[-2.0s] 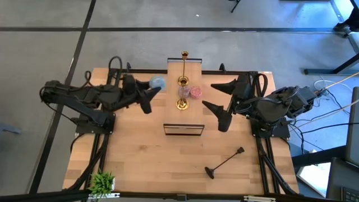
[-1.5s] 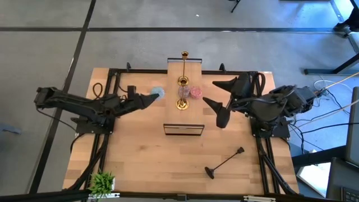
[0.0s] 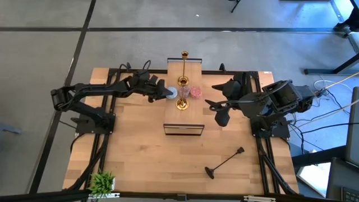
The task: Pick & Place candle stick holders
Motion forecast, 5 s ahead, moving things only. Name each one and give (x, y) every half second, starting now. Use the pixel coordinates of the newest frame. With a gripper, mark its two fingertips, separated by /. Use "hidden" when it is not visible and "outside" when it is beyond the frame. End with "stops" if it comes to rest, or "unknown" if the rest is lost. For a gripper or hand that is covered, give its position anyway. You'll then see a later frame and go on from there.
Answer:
robot's left gripper: (170, 96)/(173, 94) (170, 96)/(173, 92) (169, 98)/(173, 94) (165, 94)/(172, 91) (166, 95)/(170, 93) (167, 94)/(171, 92) (169, 96)/(173, 94) (169, 96)/(174, 94) (165, 97)/(171, 95) (168, 81)/(170, 80) (173, 80)/(173, 80)

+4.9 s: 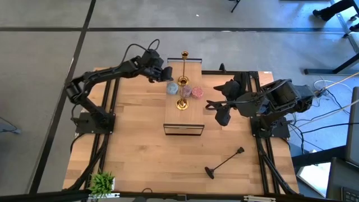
robot's left gripper: (173, 80)/(173, 80) (173, 81)/(173, 81) (174, 85)/(174, 85) (176, 80)/(176, 80) (174, 81)/(174, 81) (162, 80)/(162, 80) (156, 82)/(156, 82) stops
robot's right gripper: (208, 101)/(215, 88) (208, 101)/(215, 88) (208, 101)/(215, 88) (210, 99)/(217, 87) (213, 91)/(217, 87) (207, 91)/(207, 91) (209, 94)/(209, 94) (211, 92)/(211, 92) (207, 91)/(207, 91) stops

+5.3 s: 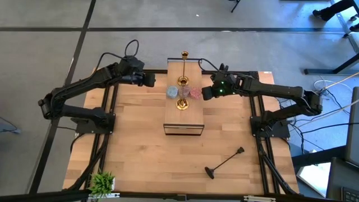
robot's left gripper: (155, 80)/(155, 80) (158, 79)/(158, 79) (162, 79)/(162, 79) (158, 88)/(158, 88) (153, 106)/(153, 106) (152, 121)/(152, 121) (153, 132)/(153, 132) (150, 135)/(150, 135) (149, 137)/(149, 137) stops
robot's right gripper: (202, 93)/(202, 93) (204, 89)/(204, 89) (204, 93)/(204, 93) (216, 117)/(216, 117) (210, 142)/(210, 142) (208, 163)/(208, 163) (223, 176)/(223, 176) (228, 182)/(228, 182) (235, 177)/(235, 177) (238, 165)/(238, 165) (233, 162)/(233, 162)

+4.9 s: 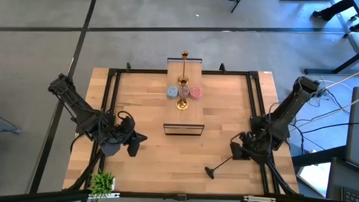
black candlestick holder: (224, 163) (224, 163) (224, 163) (224, 163) (223, 162) (224, 163) (221, 165) (218, 165) (211, 158) (205, 151) (197, 143)
robot's left gripper: (147, 138)/(147, 138) (148, 137)/(148, 137) (150, 140)/(150, 140) (150, 142)/(150, 142) (150, 142)/(150, 142) (150, 142)/(150, 142) (150, 141)/(150, 141) (150, 141)/(150, 141) (150, 141)/(151, 141) (153, 140)/(153, 140) (162, 140)/(162, 140)
robot's right gripper: (233, 158)/(233, 158) (237, 171)/(238, 171) (228, 169)/(234, 170) (222, 163)/(230, 165) (220, 158)/(228, 160) (222, 160)/(227, 161) (225, 161)/(225, 161) (215, 163)/(215, 163) (207, 163)/(207, 163) (202, 149)/(202, 149) (197, 137)/(198, 137)

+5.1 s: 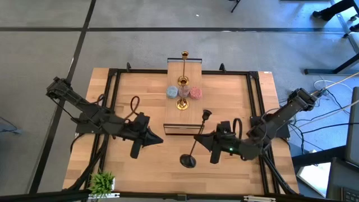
black candlestick holder: (195, 141) (188, 134) (184, 132) (175, 132) (176, 131) (176, 131) (174, 127) (166, 115) (157, 93) (158, 74) (159, 62)
robot's left gripper: (163, 141)/(163, 141) (169, 136)/(169, 136) (172, 130)/(170, 133) (174, 138)/(171, 144) (179, 137)/(177, 143) (180, 136)/(179, 138) (180, 136)/(179, 137) (171, 121)/(171, 121) (159, 94)/(159, 94) (162, 78)/(163, 79) (163, 66)/(163, 66)
robot's right gripper: (195, 136)/(195, 136) (187, 130)/(187, 129) (181, 128)/(182, 128) (173, 128)/(173, 127) (174, 127)/(174, 126) (174, 127)/(174, 127) (174, 130)/(176, 126) (176, 144)/(178, 134) (188, 166)/(188, 156) (192, 162)/(192, 160) (208, 145)/(208, 144)

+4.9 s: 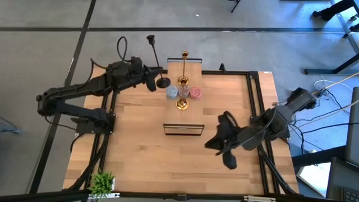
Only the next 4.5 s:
black candlestick holder: (159, 63) (160, 54) (170, 51) (172, 51) (177, 50) (179, 53) (181, 56) (183, 57) stops
robot's left gripper: (162, 68)/(163, 68) (163, 58)/(163, 58) (173, 55)/(173, 55) (175, 54)/(175, 54) (180, 53)/(181, 54) (182, 58)/(182, 58) (183, 60)/(183, 60) (185, 60)/(185, 61) stops
robot's right gripper: (205, 147)/(205, 146) (215, 141)/(214, 139) (218, 135)/(217, 134) (216, 118)/(216, 117) (210, 105)/(210, 104) (205, 101)/(205, 100) (202, 101)/(202, 100) stops

